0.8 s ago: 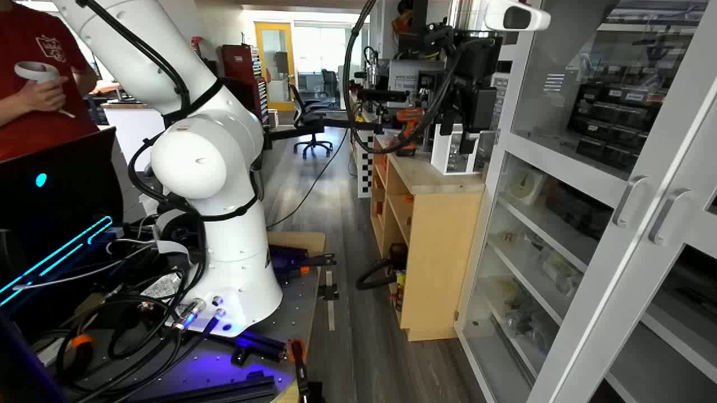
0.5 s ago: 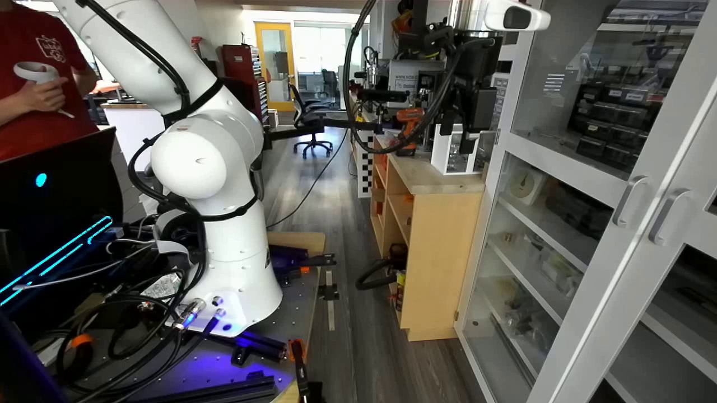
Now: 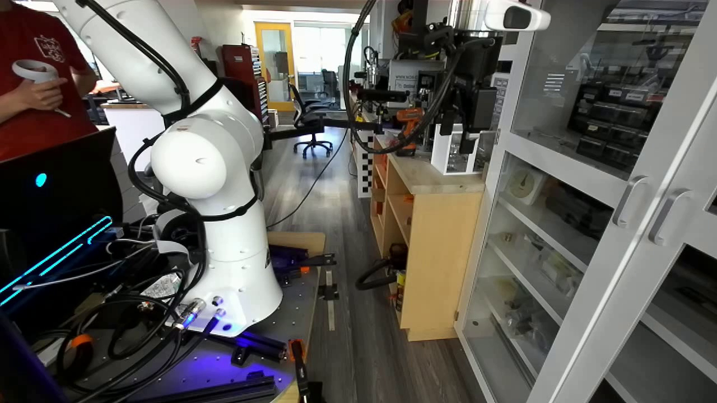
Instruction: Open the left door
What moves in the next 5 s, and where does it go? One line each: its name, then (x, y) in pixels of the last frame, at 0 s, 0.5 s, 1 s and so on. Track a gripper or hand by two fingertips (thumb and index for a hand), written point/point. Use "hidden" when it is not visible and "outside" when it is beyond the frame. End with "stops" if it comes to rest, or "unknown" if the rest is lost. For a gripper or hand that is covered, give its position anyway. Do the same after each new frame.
human hand: (62, 79)/(62, 90) (78, 81)/(76, 92) (87, 84)/(92, 95) (92, 80)/(95, 94) (82, 66)/(83, 79) (81, 50)/(83, 62) (109, 56)/(113, 69) (125, 67)/(129, 79) (138, 73)/(142, 84) (151, 78)/(155, 89) (151, 78)/(155, 89)
gripper: (467, 153)/(447, 136) (467, 154)/(448, 137) (492, 157)/(468, 142) (526, 166)/(496, 152) (551, 165)/(518, 151) (556, 166)/(522, 152) (562, 164)/(529, 151) (582, 177)/(548, 165) (605, 188)/(569, 175) (627, 195)/(590, 180) (642, 197)/(604, 181)

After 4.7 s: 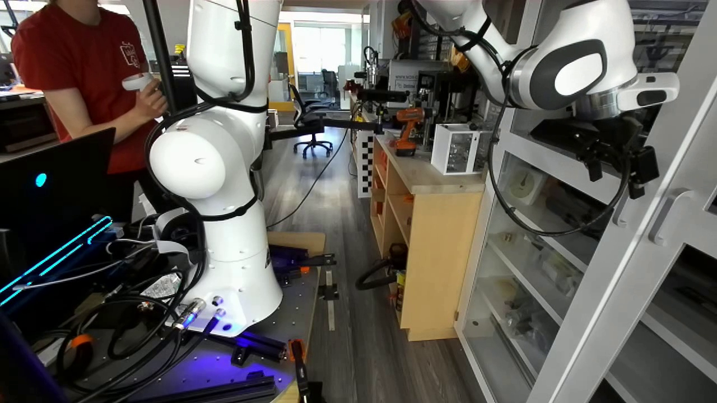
white-framed glass cabinet door: (569, 193) (569, 193) (569, 193) (567, 192) (555, 192) (543, 191) (529, 190) (515, 188) (507, 187) (511, 188) (513, 188)
human hand: (157, 81)/(161, 92) (146, 76)/(150, 87) (135, 71)/(139, 82) (121, 65)/(125, 76) (95, 54)/(103, 64) (69, 44)/(81, 52) (49, 32)/(64, 40) (41, 17)/(55, 27) (33, 15)/(46, 28) (10, 16)/(20, 28) (11, 23)/(13, 35)
gripper: (637, 196)/(598, 180) (637, 198)/(608, 185) (633, 196)/(622, 191) (632, 196)/(625, 193) (615, 196)/(609, 193) (585, 194)/(581, 191) (544, 190)/(542, 188) (513, 186)/(511, 184) (506, 174)/(501, 171) (506, 143)/(492, 138) (495, 124)/(474, 119)

